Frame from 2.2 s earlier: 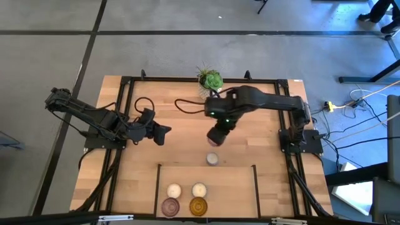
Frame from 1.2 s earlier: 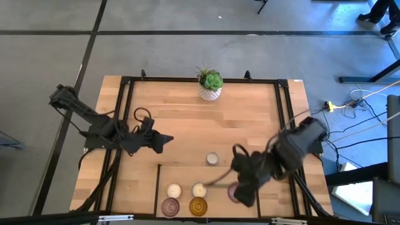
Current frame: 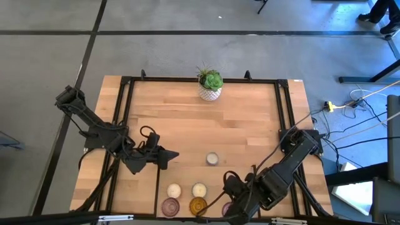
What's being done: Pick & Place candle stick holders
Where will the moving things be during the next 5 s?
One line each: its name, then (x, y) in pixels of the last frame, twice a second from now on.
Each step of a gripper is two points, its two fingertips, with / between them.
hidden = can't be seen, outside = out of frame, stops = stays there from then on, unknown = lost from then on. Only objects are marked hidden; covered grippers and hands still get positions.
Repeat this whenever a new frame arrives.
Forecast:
robot's left gripper: (179, 154)/(179, 154) (179, 154)/(179, 154) (179, 155)/(179, 155) (179, 155)/(179, 155) (179, 155)/(179, 155) (179, 156)/(179, 156) (179, 156)/(179, 156) (179, 156)/(179, 156) (180, 155)/(180, 155) (184, 147)/(184, 147) (188, 140)/(188, 140)
robot's right gripper: (235, 206)/(235, 205) (235, 205)/(235, 204) (234, 205)/(234, 204) (233, 204)/(233, 203) (231, 206)/(234, 200) (231, 204)/(234, 198) (231, 201)/(234, 196) (229, 202)/(233, 196) (230, 200)/(233, 194) (229, 169)/(233, 164) (223, 157)/(223, 151)

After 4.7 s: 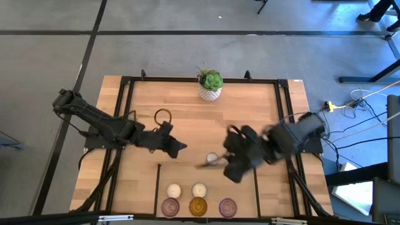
robot's left gripper: (187, 147)/(187, 147) (189, 136)/(189, 136) (184, 126)/(184, 126) (181, 122)/(181, 122) (180, 126)/(180, 126) (180, 129)/(180, 129) (180, 130)/(180, 130) stops
robot's right gripper: (224, 158)/(227, 152) (214, 154)/(215, 148) (212, 145)/(214, 139) (220, 141)/(222, 137) (215, 152)/(217, 148) (214, 153)/(217, 149) (214, 157)/(216, 152) (214, 157)/(216, 154) (217, 147)/(217, 147) (216, 136)/(216, 136) (223, 135)/(223, 135)

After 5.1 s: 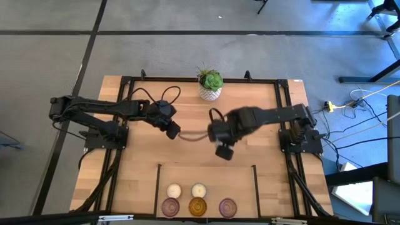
robot's left gripper: (180, 132)/(180, 132) (179, 124)/(179, 124) (178, 129)/(178, 129) (178, 134)/(178, 134) stops
robot's right gripper: (224, 139)/(224, 139) (231, 160)/(231, 160) (233, 165)/(233, 165) (230, 173)/(230, 173) (230, 175)/(230, 175) (230, 175)/(230, 175) (231, 175)/(231, 175) (231, 176)/(231, 176) (230, 173)/(231, 171) (233, 185)/(233, 184) (232, 184)/(232, 184)

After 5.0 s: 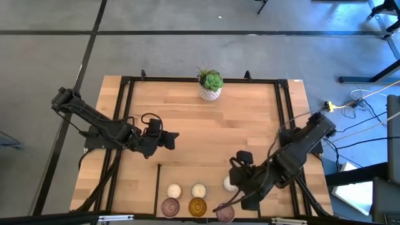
white candle in clear glass: (231, 183) (231, 183) (231, 183) (231, 183) (231, 184) (230, 188) (230, 190) (230, 190) (230, 191) (228, 191) (226, 191)
robot's left gripper: (179, 134)/(179, 134) (178, 120)/(178, 120) (178, 110)/(178, 110) (179, 111)/(179, 111) (179, 113)/(179, 113) (179, 114)/(179, 114) (178, 117)/(178, 117) stops
robot's right gripper: (232, 184)/(232, 184) (232, 158)/(232, 158) (235, 164)/(235, 164) (234, 165)/(234, 165) (231, 171)/(231, 171) (226, 179)/(226, 179) (232, 175)/(232, 175) (243, 185)/(243, 185) (239, 187)/(239, 187) (235, 188)/(235, 188) (234, 188)/(234, 188)

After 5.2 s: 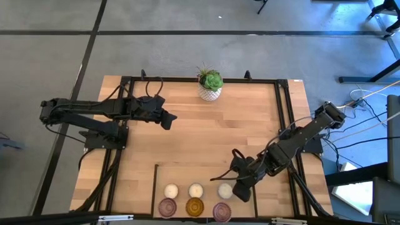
robot's left gripper: (177, 117)/(177, 117) (177, 117)/(177, 117) (177, 118)/(177, 118) (177, 120)/(177, 120) (177, 118)/(177, 118) (177, 119)/(177, 119) (177, 128)/(177, 128) (181, 137)/(181, 137) (182, 137)/(182, 137) (184, 144)/(184, 144) (184, 146)/(184, 146)
robot's right gripper: (235, 187)/(235, 187) (234, 181)/(234, 181) (233, 189)/(233, 189) (229, 189)/(229, 189) (230, 169)/(230, 169) (244, 193)/(244, 193) (244, 217)/(244, 217) outside outside (236, 214)/(236, 214) (233, 205)/(233, 205)

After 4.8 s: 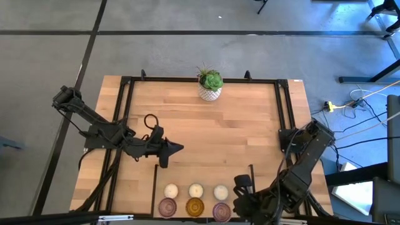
robot's left gripper: (184, 147)/(184, 147) (185, 145)/(185, 145) (186, 145)/(186, 145) (193, 157)/(193, 157) (205, 211)/(205, 211) outside outside (213, 218)/(213, 218) (216, 207)/(216, 207) (220, 195)/(220, 195) (220, 179)/(220, 179)
robot's right gripper: (234, 211)/(234, 211) (230, 196)/(230, 196) (232, 192)/(232, 192) (234, 177)/(234, 177) (230, 174)/(230, 174) (224, 177)/(224, 177) (225, 175)/(225, 175) (236, 196)/(236, 196) outside outside outside

